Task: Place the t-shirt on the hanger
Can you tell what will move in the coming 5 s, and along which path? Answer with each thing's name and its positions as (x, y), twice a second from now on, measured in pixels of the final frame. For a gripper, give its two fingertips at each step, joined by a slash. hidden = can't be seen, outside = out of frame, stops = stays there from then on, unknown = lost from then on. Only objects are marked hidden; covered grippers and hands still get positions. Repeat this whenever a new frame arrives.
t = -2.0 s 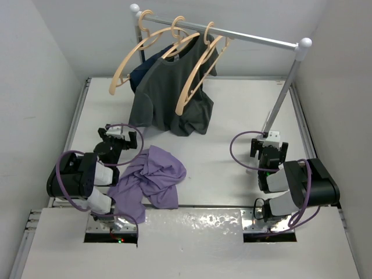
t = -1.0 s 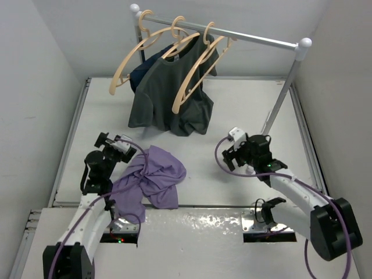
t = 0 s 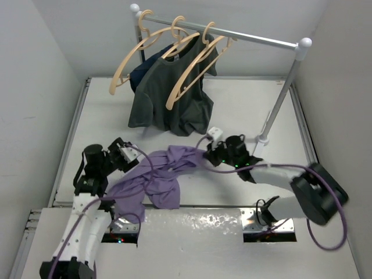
purple t-shirt: (156, 177) (171, 176) stops
beige plastic hanger: (199, 67) (201, 68) (201, 67) (200, 67) (201, 65) (204, 60) (210, 54) (209, 62) (208, 72) (207, 83) (208, 92)
robot's left gripper: (127, 145)/(136, 157) (166, 160)/(165, 174) (169, 155)/(170, 166) (165, 150)/(168, 161) (163, 152)/(167, 164) (162, 155)/(166, 167) (162, 154)/(166, 166) (165, 144)/(170, 156) (169, 112)/(181, 135) (174, 114)/(178, 120) (175, 116)/(177, 120)
robot's right gripper: (202, 155)/(202, 155) (224, 156)/(235, 153) (207, 113)/(220, 108) (187, 72)/(197, 74) (183, 67)/(190, 72) (180, 66)/(181, 67) (182, 65)/(183, 66) (182, 77)/(183, 77) (179, 102)/(180, 102) (175, 107)/(175, 106) (175, 109)/(175, 109)

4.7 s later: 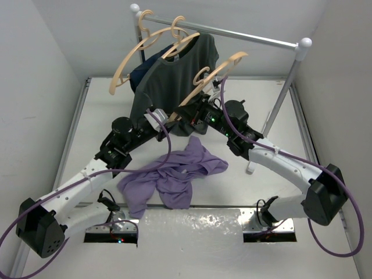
beige plastic hanger: (207, 85) (208, 95) (210, 105) (209, 121) (211, 134) (210, 138) (213, 148) (217, 154) (227, 159) (234, 159) (236, 154)
robot's left gripper: (174, 115)/(178, 120) (174, 119)/(177, 123) (171, 129)/(173, 133) (169, 138)/(171, 142) (170, 146)/(170, 150) (170, 146)/(170, 151) (169, 140)/(171, 148) (170, 131)/(174, 156) (168, 141)/(168, 142) (169, 164)/(169, 173) (173, 155)/(173, 156)
robot's right gripper: (175, 108)/(176, 108) (174, 113)/(177, 112) (198, 149)/(205, 130) (229, 140)/(235, 116) (217, 132)/(218, 109) (213, 143)/(214, 130) (211, 147)/(211, 145) (215, 159)/(215, 158) (233, 158)/(233, 156) (236, 158)/(237, 156) (238, 151)/(239, 149)

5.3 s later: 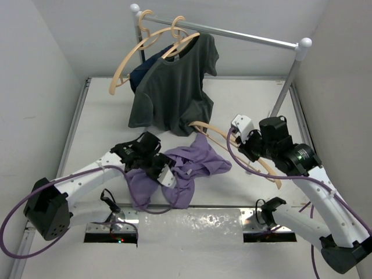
purple t-shirt: (176, 172) (176, 172) (176, 172) (176, 172) (176, 172) (176, 172) (175, 172) (174, 170) (169, 169) stops
beige plastic hanger: (239, 151) (241, 151) (243, 150) (243, 152) (244, 153) (243, 164) (240, 164) (235, 165) (227, 160) (215, 159) (216, 171)
robot's left gripper: (172, 166)/(166, 176) (188, 157)/(188, 159) (190, 166)/(190, 170) (189, 163)/(188, 168) (186, 170)/(186, 172) (188, 147)/(188, 148) (188, 144)/(188, 145) (192, 138)/(192, 139) (198, 138)/(199, 139) (212, 136)/(212, 137) (194, 119)/(196, 129)
robot's right gripper: (239, 148)/(241, 147) (241, 148)/(242, 146) (244, 147)/(245, 146) (244, 149)/(245, 147) (244, 150)/(245, 148) (243, 163)/(244, 161) (241, 164)/(242, 163) (232, 162)/(233, 160) (222, 158)/(223, 156) (215, 157)/(215, 155) (213, 172)/(213, 170)

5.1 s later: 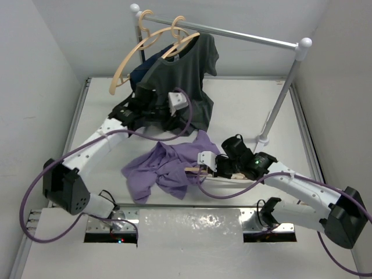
beige plastic hanger: (216, 173) (212, 168) (211, 168) (212, 168) (207, 159) (207, 159) (206, 159) (200, 152) (182, 144) (181, 134) (183, 132)
robot's left gripper: (186, 122)/(188, 126) (175, 168)/(174, 184) (181, 163)/(181, 164) (172, 139)/(173, 140) (185, 141)/(185, 142) (186, 142)/(184, 162) (187, 149)/(187, 159) (185, 151)/(185, 154) (166, 146)/(168, 148) (165, 137)/(167, 139) (166, 136)/(168, 138)
robot's right gripper: (212, 173)/(212, 171) (212, 168)/(213, 166) (212, 166)/(212, 165) (213, 169)/(214, 168) (206, 158)/(206, 156) (205, 159)/(206, 157) (205, 158)/(206, 156) (204, 155)/(206, 148) (200, 129)/(218, 116) (202, 156)/(208, 153) (191, 158)/(199, 155)

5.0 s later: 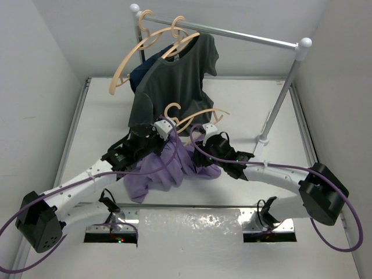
purple t-shirt: (168, 163) (168, 163) (166, 161) (173, 161) (179, 158) (183, 155) (182, 154) (181, 160) (182, 162) (185, 163) (194, 158)
beige plastic hanger: (183, 132) (183, 130) (178, 125) (185, 140) (182, 144) (179, 143) (180, 146) (183, 148) (185, 149) (190, 149) (204, 147)
robot's left gripper: (166, 136)/(169, 138) (167, 135)/(169, 136) (164, 130)/(166, 132) (164, 143)/(165, 145) (157, 139)/(159, 142) (153, 135)/(154, 137) (156, 139)/(157, 141) (165, 142)/(166, 144) (166, 140)/(167, 143) (168, 139)/(168, 142) (166, 129)/(173, 151)
robot's right gripper: (192, 157)/(199, 155) (193, 161)/(202, 159) (198, 165)/(199, 165) (228, 138)/(229, 138) (235, 135)/(235, 135) (237, 134)/(237, 133) (212, 131)/(213, 131) (194, 142)/(204, 127) (190, 153)/(195, 138) (191, 154)/(192, 152) (208, 149)/(210, 147)

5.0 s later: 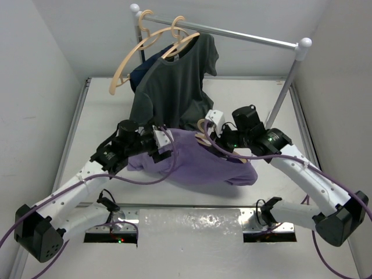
purple t-shirt: (195, 158) (201, 158) (203, 157) (203, 157) (208, 160) (206, 160) (207, 164) (207, 166) (205, 166) (194, 148) (184, 113)
beige plastic hanger: (205, 146) (209, 144) (212, 143) (216, 144) (214, 144) (210, 142) (210, 146) (207, 147) (201, 144) (188, 123) (189, 81)
robot's left gripper: (164, 128)/(172, 150) (156, 138)/(166, 153) (161, 152)/(162, 153) (132, 126)/(133, 126) (145, 126)/(153, 143) (171, 123)/(178, 146) (179, 130)/(179, 153) (185, 129)/(187, 148) (184, 146)/(184, 149) (163, 128)/(165, 131) (161, 88)/(163, 90)
robot's right gripper: (210, 149)/(211, 147) (215, 146)/(216, 144) (216, 147)/(217, 145) (224, 148)/(225, 146) (220, 151)/(221, 148) (214, 146)/(215, 144) (214, 151)/(215, 149) (212, 154)/(213, 152) (213, 154)/(215, 147) (218, 139)/(236, 123) (229, 130)/(252, 117)

